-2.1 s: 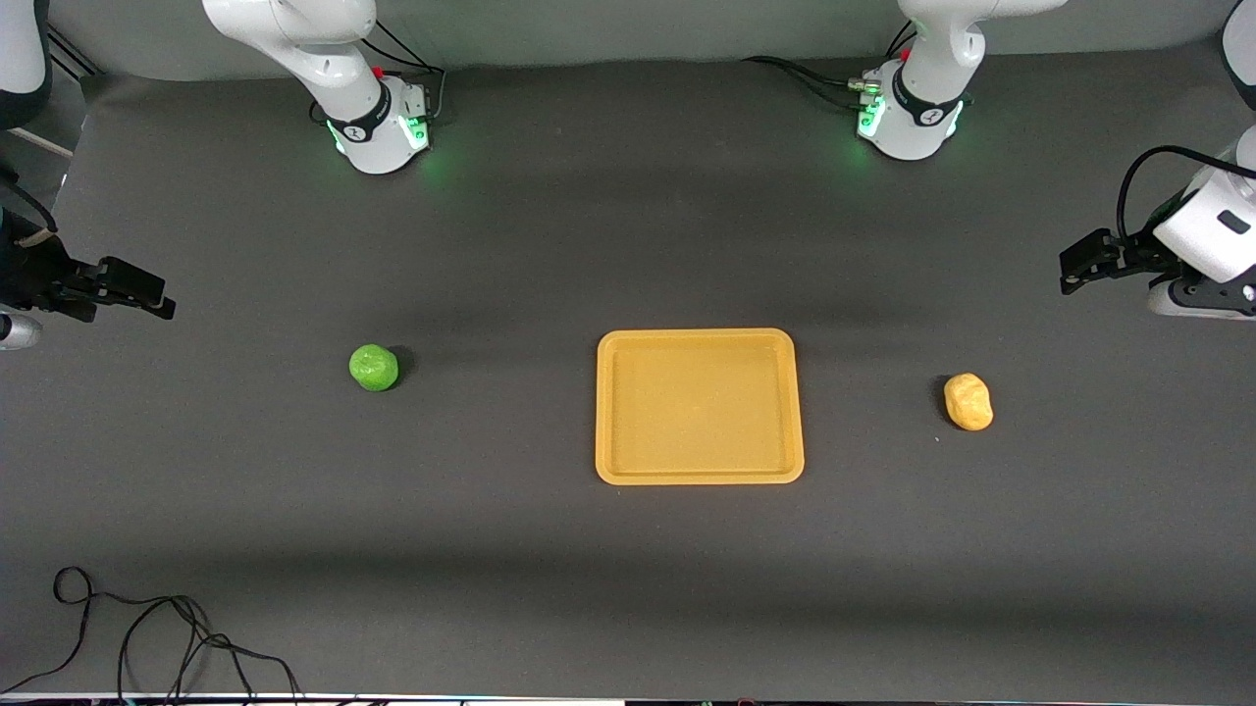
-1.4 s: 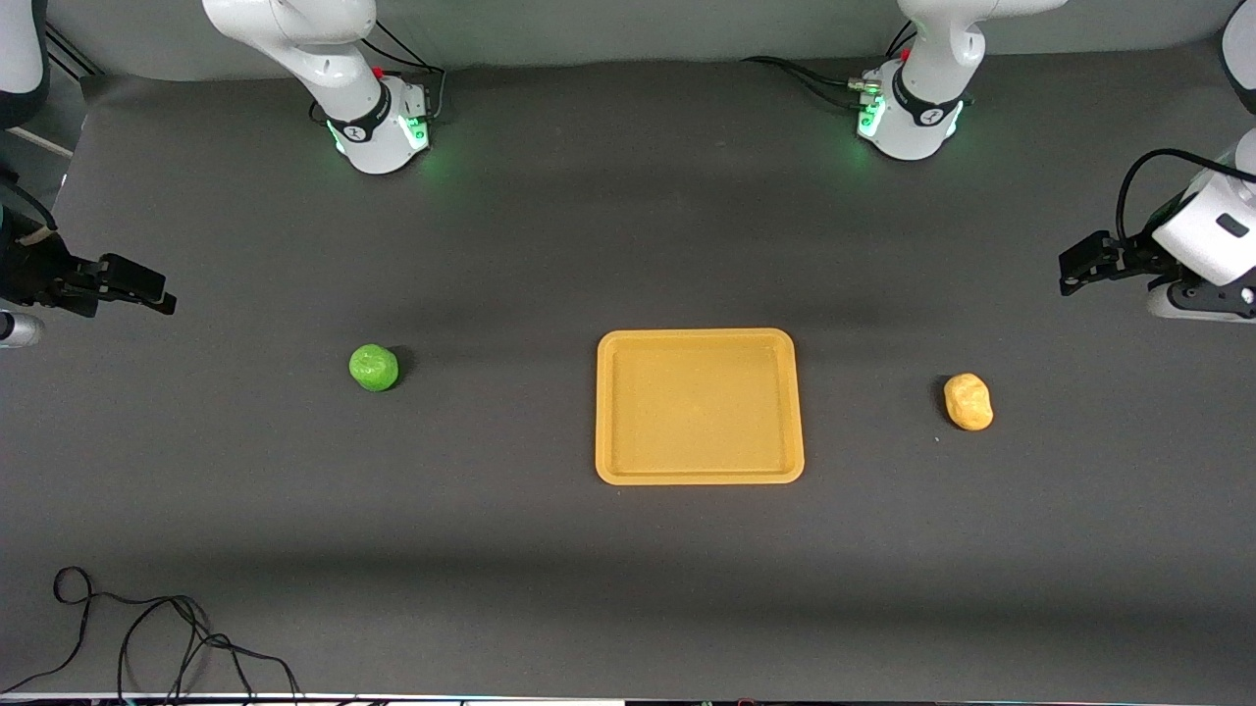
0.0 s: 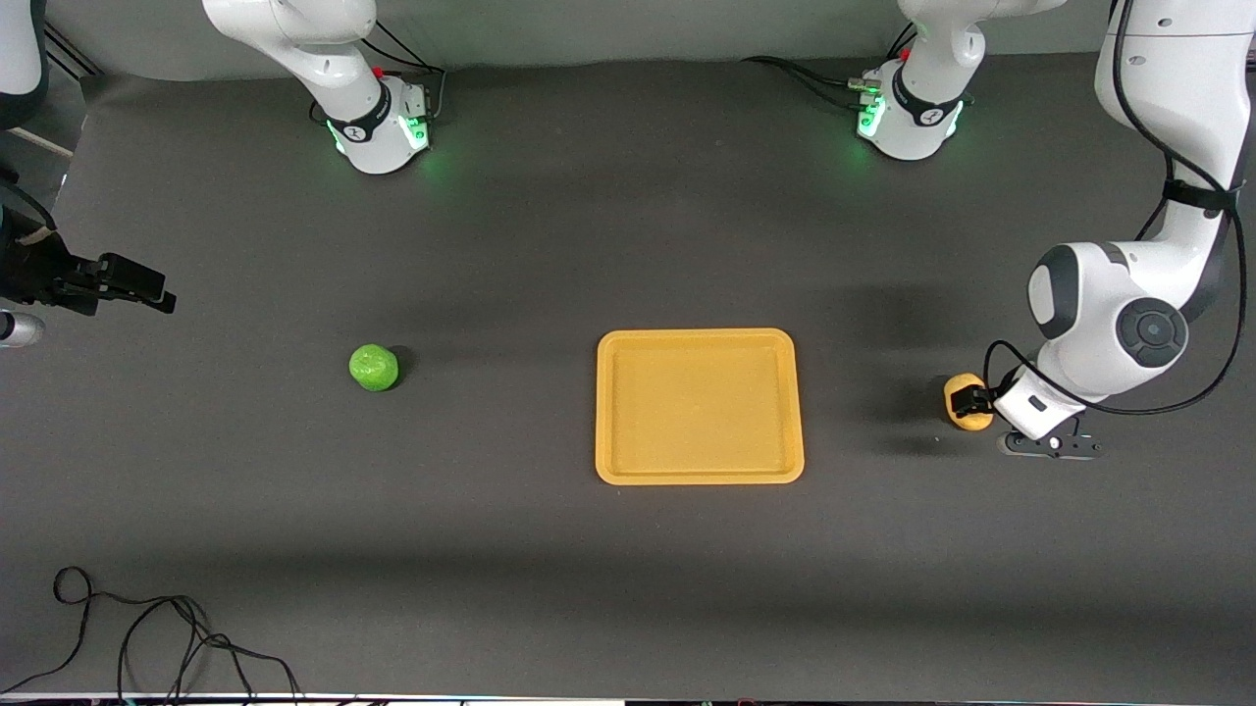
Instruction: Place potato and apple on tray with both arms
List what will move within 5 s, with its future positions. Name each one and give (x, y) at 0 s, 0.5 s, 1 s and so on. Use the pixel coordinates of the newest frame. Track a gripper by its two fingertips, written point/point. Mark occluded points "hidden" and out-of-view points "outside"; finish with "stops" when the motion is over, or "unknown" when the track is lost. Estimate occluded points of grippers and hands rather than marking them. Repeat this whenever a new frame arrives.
yellow potato: (967, 402) (966, 401) (967, 396) (970, 388) (932, 378) (812, 373) (772, 387) stops
robot's left gripper: (961, 411)/(1017, 414) (947, 406)/(999, 407) (956, 408)/(986, 409) (962, 400)/(984, 401) (936, 386)/(961, 389) (786, 382)/(809, 382) (761, 397)/(783, 397) (754, 398)/(775, 398) (753, 401)/(774, 400) (740, 401)/(789, 400) (758, 399)/(815, 396)
robot's right gripper: (98, 308)/(170, 306) (97, 307)/(169, 305) (99, 306)/(171, 304) (96, 305)/(169, 303) (110, 304)/(184, 299) (169, 303)/(244, 298) (201, 263)/(272, 257) (240, 283)/(305, 277) (292, 340)/(349, 335) (333, 370)/(384, 367) (347, 366)/(395, 363)

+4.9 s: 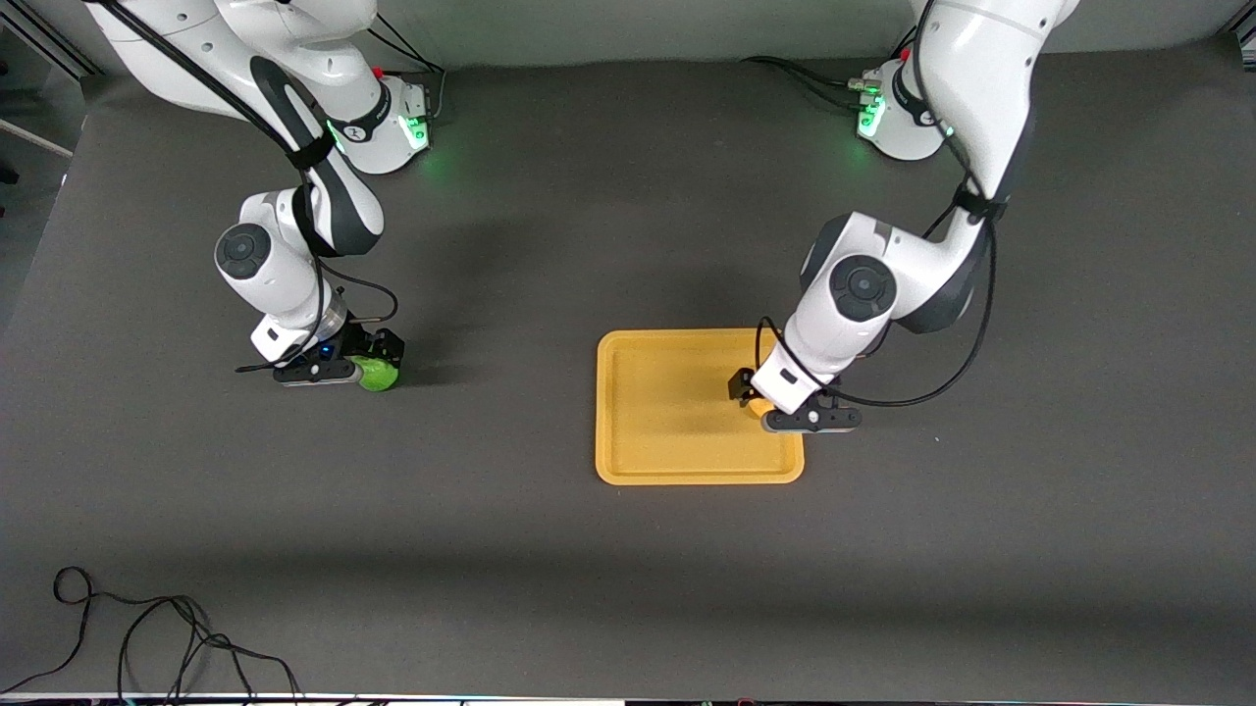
green apple: (373, 367) (343, 362) (313, 357) (292, 353) (450, 343) (607, 333) (682, 344) (683, 385) (682, 396) stops
robot's left gripper: (743, 401)/(797, 400) (861, 368)/(930, 365) (992, 350)/(1071, 353) (1047, 319)/(1127, 328) (1047, 287)/(1128, 296) (1044, 287)/(1124, 296) (1066, 278)/(1153, 282) stops
robot's right gripper: (346, 367)/(394, 364) (354, 366)/(392, 364) (337, 379)/(376, 377) (256, 348)/(305, 345) (349, 358)/(403, 357) (576, 334)/(628, 335) (659, 335)/(706, 332) (665, 388)/(706, 385) (663, 398)/(703, 396) (654, 405)/(707, 402) (633, 378)/(695, 378)

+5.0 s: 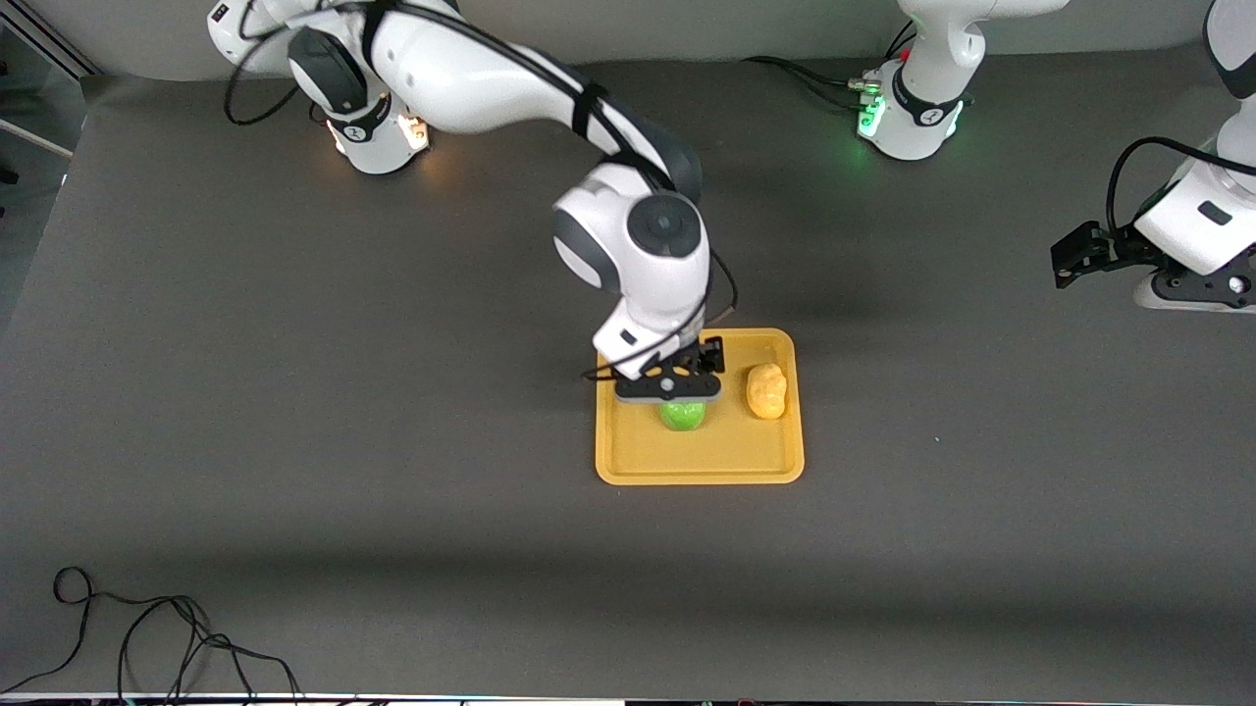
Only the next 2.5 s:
robot's right gripper: (634, 378)/(695, 378) (495, 326)/(571, 329) (290, 315)/(373, 310) (138, 323)/(216, 317) (86, 321)/(163, 317) (82, 312)/(159, 309)

